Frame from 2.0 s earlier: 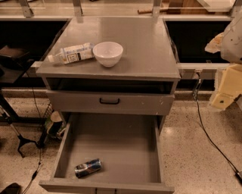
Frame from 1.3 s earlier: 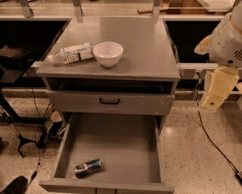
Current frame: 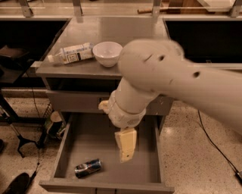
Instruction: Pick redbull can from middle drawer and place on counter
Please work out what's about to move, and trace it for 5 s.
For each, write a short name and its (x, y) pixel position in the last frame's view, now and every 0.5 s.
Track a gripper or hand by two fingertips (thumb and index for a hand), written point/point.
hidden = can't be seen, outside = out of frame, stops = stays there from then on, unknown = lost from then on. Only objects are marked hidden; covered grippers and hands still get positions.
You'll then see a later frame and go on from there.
robot gripper with yellow fingers: (126, 161)/(99, 107) (113, 163)/(88, 117) (111, 166)/(86, 125) (111, 170)/(87, 132) (109, 175)/(85, 139) (105, 177)/(82, 143) (102, 175)/(81, 142) (100, 174)/(81, 141) (98, 173)/(80, 141) (96, 174)/(79, 141) (97, 176)/(81, 145)

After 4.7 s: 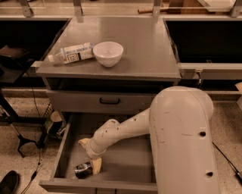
blue and silver Red Bull can: (88, 168) (88, 168) (88, 168) (89, 167) (92, 163) (97, 167) (102, 172) (118, 163) (132, 149) (144, 137) (149, 126)
robot gripper with yellow fingers: (96, 174)/(79, 142) (97, 178)/(81, 146) (96, 177)/(85, 153) (95, 174)/(90, 157) (97, 170)/(94, 153) (104, 175)/(100, 156) (111, 180)/(105, 159) (128, 172)/(122, 149) (141, 159)/(137, 137) (151, 148)/(148, 126) (155, 138)/(153, 115)

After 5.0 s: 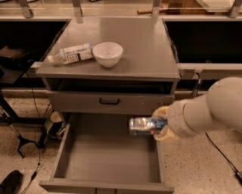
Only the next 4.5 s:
blue and silver Red Bull can: (149, 126) (150, 93) (152, 61) (145, 36) (130, 40) (126, 47) (134, 48) (140, 46) (143, 52) (145, 59)
robot gripper with yellow fingers: (155, 138)/(153, 115) (157, 106)/(155, 83) (158, 73)/(157, 51) (152, 48)/(152, 27) (137, 49)/(137, 31) (131, 56)/(132, 39) (139, 58)/(140, 40) (144, 58)/(146, 40) (146, 61)/(150, 40) (147, 67)/(154, 40)
human hand: outside outside outside outside outside (2, 133)/(9, 131) (1, 129)/(5, 126) (2, 130)/(7, 127) (3, 136)/(11, 133) (5, 141)/(15, 135)

